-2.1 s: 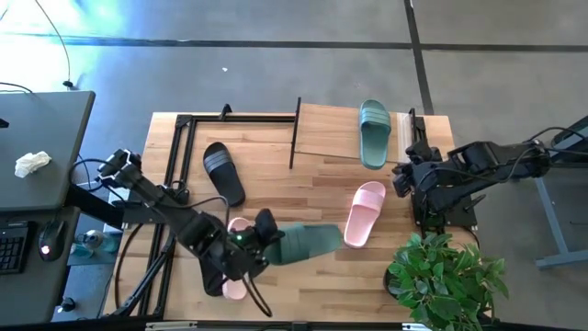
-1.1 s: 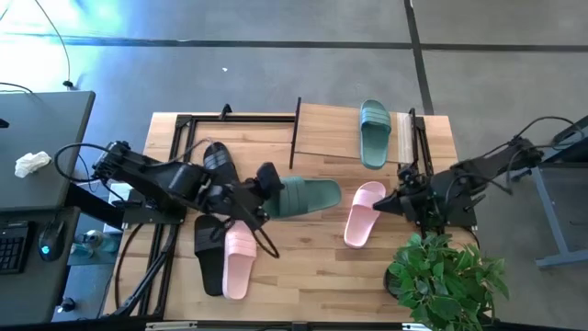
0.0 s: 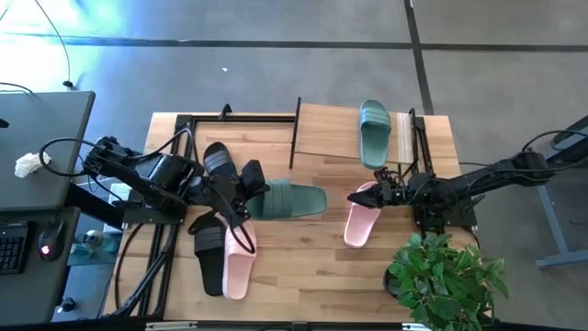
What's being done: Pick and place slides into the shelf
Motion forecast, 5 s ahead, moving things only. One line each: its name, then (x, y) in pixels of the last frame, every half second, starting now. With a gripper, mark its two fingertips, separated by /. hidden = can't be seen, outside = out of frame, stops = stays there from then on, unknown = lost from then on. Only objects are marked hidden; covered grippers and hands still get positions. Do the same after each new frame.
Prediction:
green slide sandal: (286, 200) (286, 201) (286, 202) (285, 200) (285, 196) (292, 175) (313, 153) (321, 141) (316, 135) (326, 128) (333, 129)
robot's left gripper: (269, 188)/(269, 188) (270, 189)/(270, 189) (270, 189)/(270, 189) (267, 190)/(267, 190) (265, 181)/(262, 184) (254, 152)/(250, 166) (242, 138)/(240, 151) (257, 159)/(253, 167) (265, 160)/(261, 167) (270, 162)/(266, 169) (274, 167)/(269, 174)
robot's right gripper: (349, 196)/(347, 198) (335, 195)/(332, 197) (317, 202)/(314, 203) (310, 199)/(310, 200) (310, 197)/(310, 197) (316, 192)/(316, 193) (340, 175)/(340, 176) (322, 172)/(322, 173) (325, 164)/(325, 165) (333, 156)/(333, 156) (338, 155)/(338, 156)

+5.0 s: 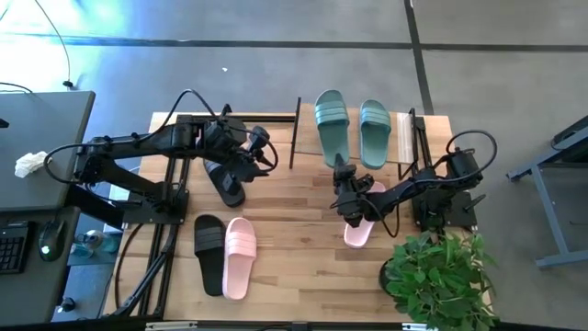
green slide sandal: (333, 129) (333, 129) (331, 130) (327, 131) (325, 134) (325, 137) stops
robot's left gripper: (274, 167)/(269, 174) (276, 168)/(272, 175) (276, 168)/(272, 175) (277, 168)/(272, 175) (277, 168)/(272, 175) (276, 169)/(272, 175) (285, 168)/(281, 174) (307, 147)/(305, 153) (315, 138)/(313, 144) (312, 130)/(310, 136) (317, 128)/(316, 135)
robot's right gripper: (338, 155)/(338, 156) (338, 154)/(338, 155) (337, 158)/(337, 159) (335, 157)/(335, 158) (333, 157)/(333, 161) (333, 160)/(332, 164) (331, 164)/(331, 169) (331, 165)/(331, 171) (331, 173)/(331, 177) (321, 196)/(323, 199) (308, 209)/(312, 207)

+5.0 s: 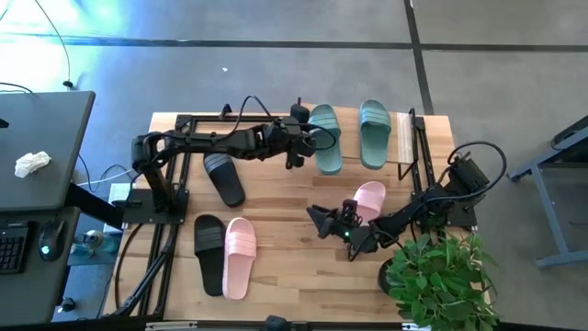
green slide sandal: (326, 139) (326, 139) (325, 137) (323, 131) (330, 127) (343, 127) stops
robot's left gripper: (317, 128)/(316, 135) (322, 124)/(320, 130) (321, 124)/(321, 125) (318, 121)/(318, 121) (332, 118)/(332, 118) (344, 117)/(344, 117) (343, 119)/(343, 119) (346, 120)/(346, 120) (346, 121)/(345, 124) (344, 119)/(342, 129) (328, 133)/(325, 143)
robot's right gripper: (308, 209)/(312, 207) (306, 213)/(311, 210) (302, 217)/(307, 212) (311, 193)/(316, 187) (357, 156)/(358, 156) (371, 152)/(371, 152) stops

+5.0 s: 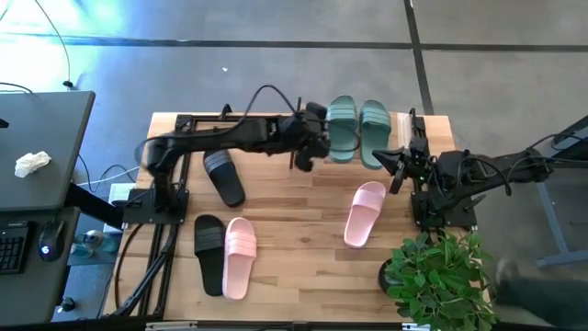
pink slide sandal: (365, 214) (365, 214) (365, 214) (365, 214) (365, 214) (365, 214) (365, 214) (365, 214) (356, 217) (334, 223) (314, 228)
robot's left gripper: (328, 133)/(325, 143) (284, 190)/(276, 200) (248, 217)/(241, 227) (245, 230)/(238, 239) (257, 226)/(250, 235) (249, 227)/(243, 236) (249, 227)/(243, 236) (249, 228)/(243, 236) (249, 228)/(243, 236) (244, 227)/(238, 235) (242, 227)/(237, 236)
robot's right gripper: (373, 153)/(373, 153) (378, 155)/(378, 155) (377, 159)/(377, 159) (380, 182)/(380, 182) (383, 193)/(383, 193) (388, 208)/(388, 208) (376, 214)/(380, 207) (375, 208)/(379, 203) (366, 200)/(366, 200) (337, 203)/(337, 203) (317, 210)/(317, 210)

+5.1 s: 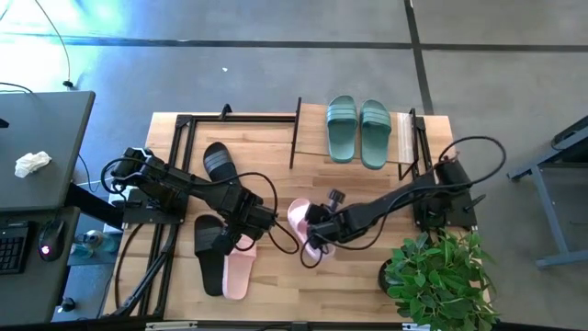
pink slide sandal: (239, 257) (239, 257) (239, 257) (239, 257) (239, 257) (238, 257) (238, 255) (240, 248) (252, 208) (270, 150) (263, 109)
robot's left gripper: (242, 227)/(237, 236) (242, 228)/(236, 236) (237, 241)/(230, 249) (240, 249)/(233, 258) (241, 255)/(237, 264) (238, 240)/(235, 249) (240, 235)/(238, 243) (241, 236)/(241, 237) (253, 210)/(253, 210) (268, 142)/(268, 142) (258, 102)/(258, 102)
robot's right gripper: (315, 212)/(315, 212) (313, 220)/(316, 213) (313, 223)/(317, 211) (317, 201)/(322, 189) (317, 192)/(322, 181) (317, 193)/(321, 181) (317, 193)/(321, 181) (316, 194)/(321, 182) (309, 178)/(315, 167) (327, 143)/(331, 138) (322, 152)/(326, 148)

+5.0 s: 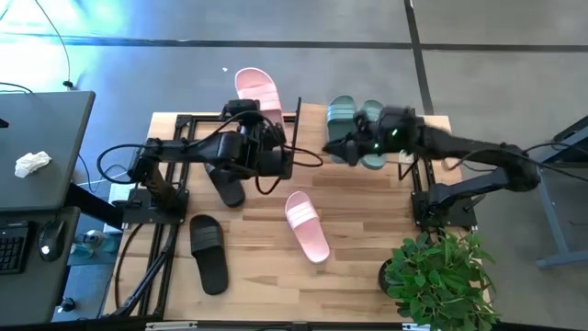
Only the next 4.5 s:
pink slide sandal: (263, 109) (268, 111) (284, 118) (292, 122) (297, 124) (301, 124) (307, 138) (318, 171) (330, 199) (342, 184)
robot's left gripper: (258, 102)/(258, 102) (262, 103)/(262, 103) (280, 109)/(280, 109) (288, 114)/(288, 114) (293, 115)/(293, 115) (298, 116)/(299, 118) (289, 120)/(291, 130) (272, 120)/(274, 133) (263, 113)/(265, 127) (264, 116)/(267, 129)
robot's right gripper: (322, 152)/(326, 148) (328, 180)/(327, 181) (313, 178)/(311, 179) (305, 172)/(304, 171) (306, 169)/(305, 168) (307, 168)/(307, 168) (308, 175)/(308, 175) (333, 205)/(333, 205) (350, 228)/(350, 229) (355, 217)/(355, 217)

